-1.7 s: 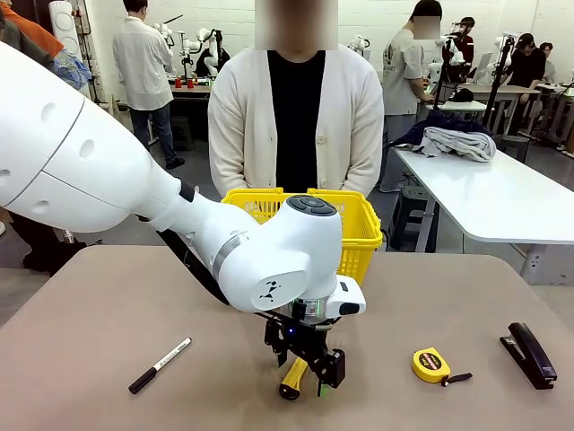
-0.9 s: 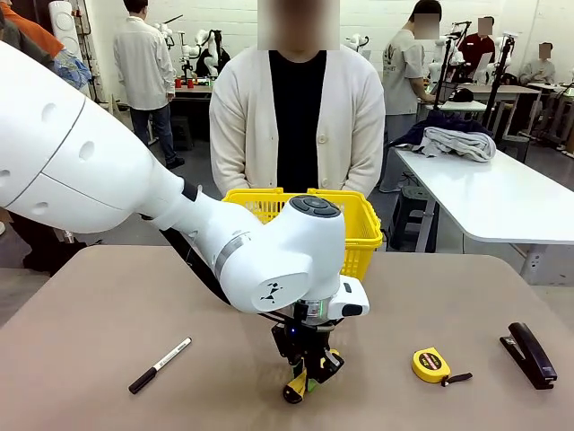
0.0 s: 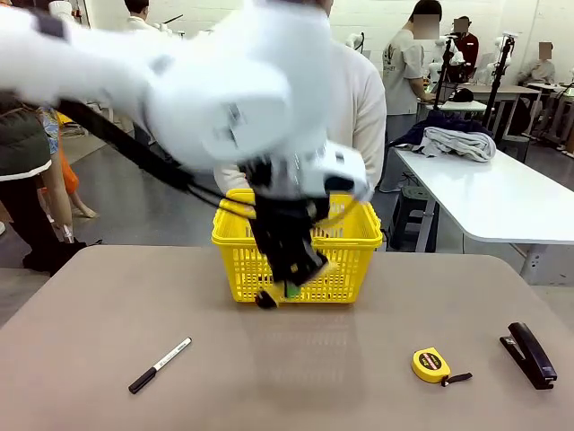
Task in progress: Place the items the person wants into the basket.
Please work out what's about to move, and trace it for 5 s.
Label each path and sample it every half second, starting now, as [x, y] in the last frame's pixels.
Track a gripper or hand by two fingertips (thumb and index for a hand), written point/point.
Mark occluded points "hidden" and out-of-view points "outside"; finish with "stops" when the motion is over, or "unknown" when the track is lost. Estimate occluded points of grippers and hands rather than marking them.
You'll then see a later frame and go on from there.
yellow utility knife: [297, 284] [283, 249] [283, 244] [289, 205] [283, 205] [279, 223] [277, 228] [278, 230] [280, 242] [282, 254] [282, 259]
robot's left gripper: [304, 296]/[293, 286] [284, 251]/[273, 242] [287, 255]/[276, 245] [291, 213]/[286, 205] [286, 213]/[283, 205] [284, 231]/[281, 223] [282, 235]/[279, 228] [283, 235]/[280, 228] [285, 238]/[282, 231] [290, 251]/[286, 244] [296, 256]/[283, 236]

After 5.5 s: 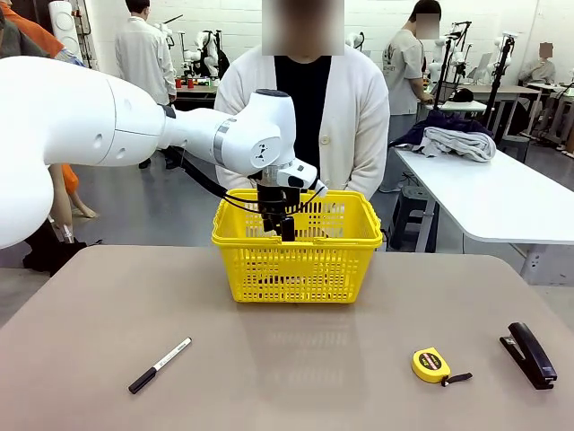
robot's left gripper: [296, 255]/[283, 235] [297, 243]/[283, 223] [269, 173]/[252, 153] [227, 200]/[210, 175] [224, 204]/[207, 180] [225, 204]/[208, 179] [225, 204]/[208, 179] [120, 185]/[116, 166] outside/[1, 159] outside outside

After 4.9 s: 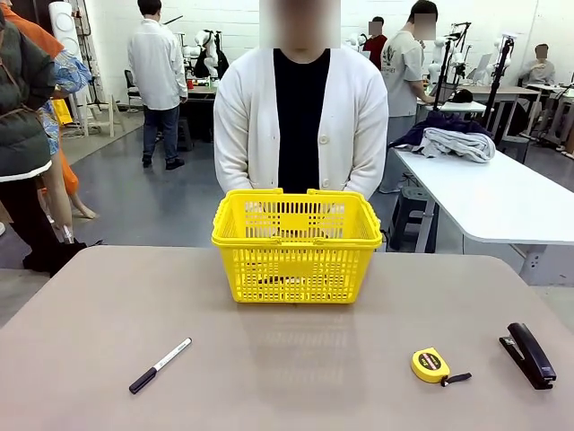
person's hand: outside outside [375, 246]/[378, 257] [416, 271]/[433, 307] [416, 286]/[431, 330] [410, 271]/[422, 309] [400, 250]/[403, 275] [389, 230]/[384, 241] [373, 241]/[370, 252] [372, 249]/[373, 259] outside
robot's right gripper: outside outside outside outside outside outside outside/[545, 266] [547, 297]/[503, 306] [542, 298]/[499, 306] [540, 299]/[498, 307] [487, 348]/[443, 360]

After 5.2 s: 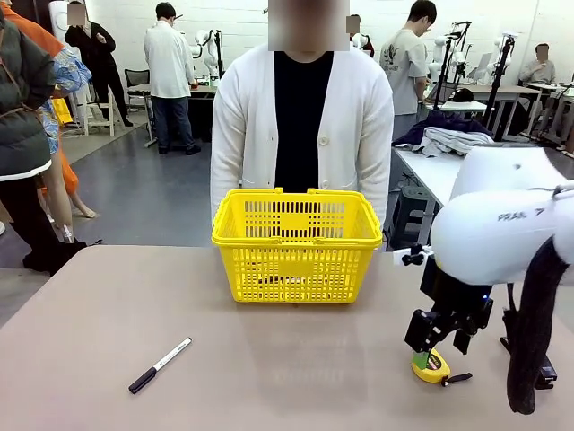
yellow tape measure: [431, 365] [431, 365] [431, 365] [431, 365] [435, 359] [443, 344] [451, 329] [463, 295] [476, 247] [477, 246] [457, 238]
robot's right gripper: [477, 359]/[436, 372] [470, 362]/[432, 378] [460, 355]/[423, 370] [460, 357]/[423, 371] [457, 365]/[429, 376] [452, 370]/[434, 377] [457, 358]/[431, 368] [508, 278]/[474, 290] [500, 248]/[466, 258] [502, 244]/[467, 255] [499, 243]/[464, 254]

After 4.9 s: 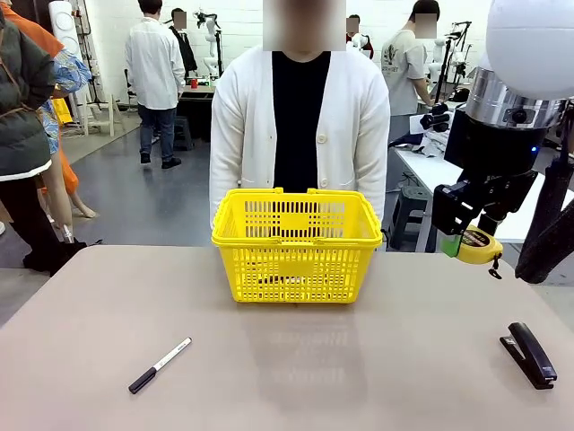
yellow tape measure: [477, 246] [377, 206] [306, 189] [307, 194] [304, 192] [307, 204] [305, 233] [305, 249] [303, 272] [302, 282] [302, 282]
robot's right gripper: [502, 244]/[467, 255] [392, 197]/[362, 202] [328, 189]/[302, 196] [329, 194]/[306, 203] [326, 192]/[304, 201] [328, 203]/[307, 212] [325, 230]/[306, 239] [325, 248]/[307, 257] [328, 255]/[304, 266] [329, 251]/[303, 263] [329, 240]/[304, 253]

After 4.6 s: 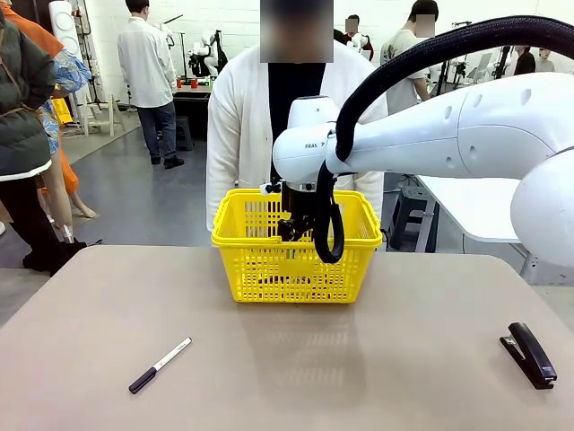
robot's right gripper: [329, 250]/[303, 263] [332, 229]/[306, 242] [379, 177]/[346, 189] [460, 229]/[421, 239] [475, 247]/[436, 257] [475, 246]/[436, 256] [475, 246]/[436, 256] [477, 246]/[437, 256] [562, 225]/[550, 227] outside outside

